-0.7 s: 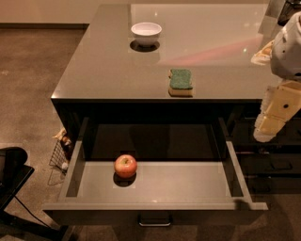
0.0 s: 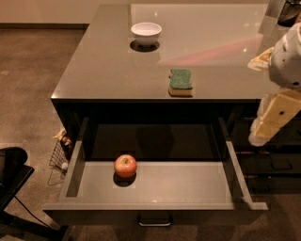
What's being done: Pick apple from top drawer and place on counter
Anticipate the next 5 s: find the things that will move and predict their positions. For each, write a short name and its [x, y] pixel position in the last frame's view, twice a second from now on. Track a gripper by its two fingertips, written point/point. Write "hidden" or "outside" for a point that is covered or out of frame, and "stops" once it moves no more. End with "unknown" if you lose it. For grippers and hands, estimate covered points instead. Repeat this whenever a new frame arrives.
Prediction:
red apple: [126, 166] [126, 166] [126, 166] [126, 166] [126, 166] [126, 166] [126, 166] [126, 166] [126, 166] [123, 167] [116, 170]
robot gripper: [249, 65]/[254, 142] [238, 89]/[237, 159] [228, 113]/[219, 176] [222, 112]/[212, 174] [207, 114]/[198, 170] [185, 117]/[175, 169] [163, 120]/[151, 169] [148, 129]/[137, 178] [132, 138]/[122, 188] [117, 148]/[111, 185] [106, 156]/[102, 180]

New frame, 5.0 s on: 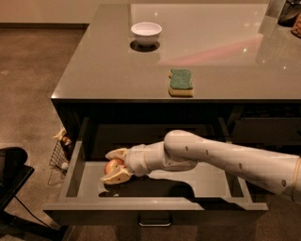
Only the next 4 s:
red apple: [116, 170] [129, 141] [143, 112] [155, 82] [150, 51] [120, 49] [106, 63] [101, 78] [101, 78]
robot gripper: [106, 156]/[102, 180] [118, 126]/[114, 150] [130, 97]/[126, 119] [141, 66]/[137, 86] [137, 36]/[132, 51] [109, 31]/[99, 47] [96, 45]/[85, 61] [93, 61]/[82, 77] [93, 61]/[82, 77]

